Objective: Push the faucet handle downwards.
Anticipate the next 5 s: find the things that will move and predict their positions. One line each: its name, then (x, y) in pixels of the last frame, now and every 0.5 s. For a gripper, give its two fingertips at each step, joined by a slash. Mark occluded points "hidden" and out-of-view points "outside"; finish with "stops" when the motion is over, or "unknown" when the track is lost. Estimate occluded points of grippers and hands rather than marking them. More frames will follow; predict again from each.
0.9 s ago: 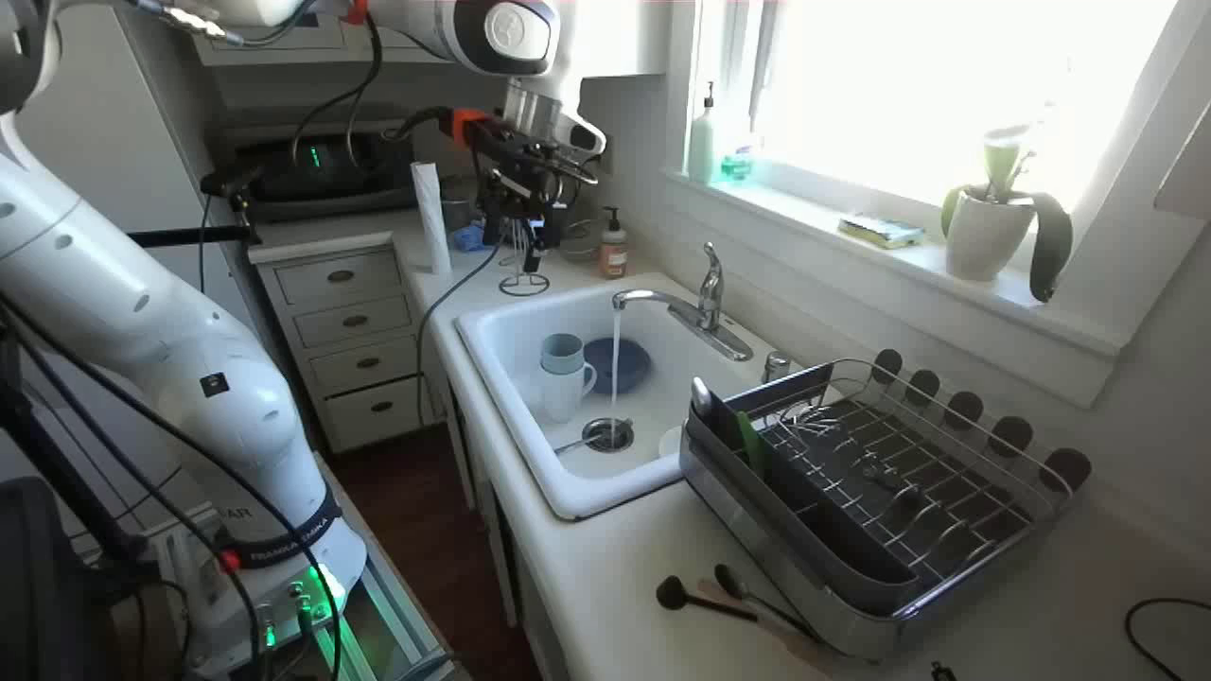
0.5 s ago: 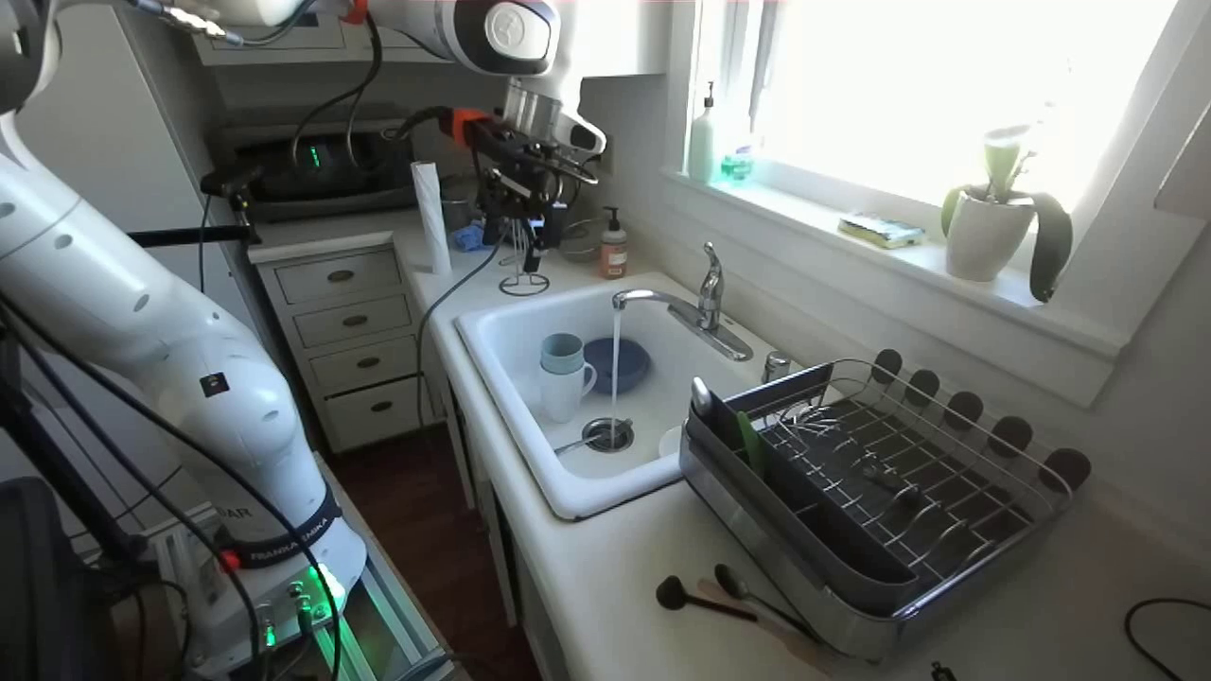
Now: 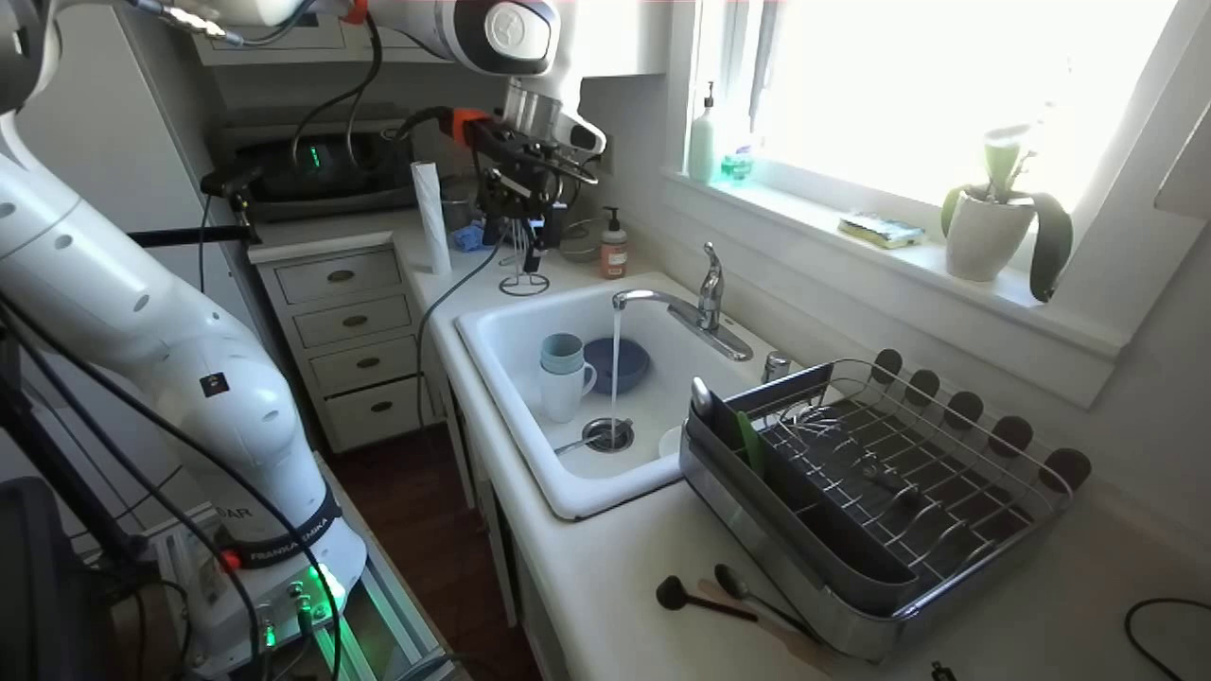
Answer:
gripper: (531, 271)/(493, 247) (593, 268)/(558, 248) (668, 251)/(632, 237) (695, 247)/(660, 236) (696, 245)/(661, 234) (713, 251)/(678, 240) (716, 257)/(693, 250) (717, 253)/(707, 250) (706, 266)/(696, 262) (700, 280)/(686, 277) (665, 293)/(635, 283)

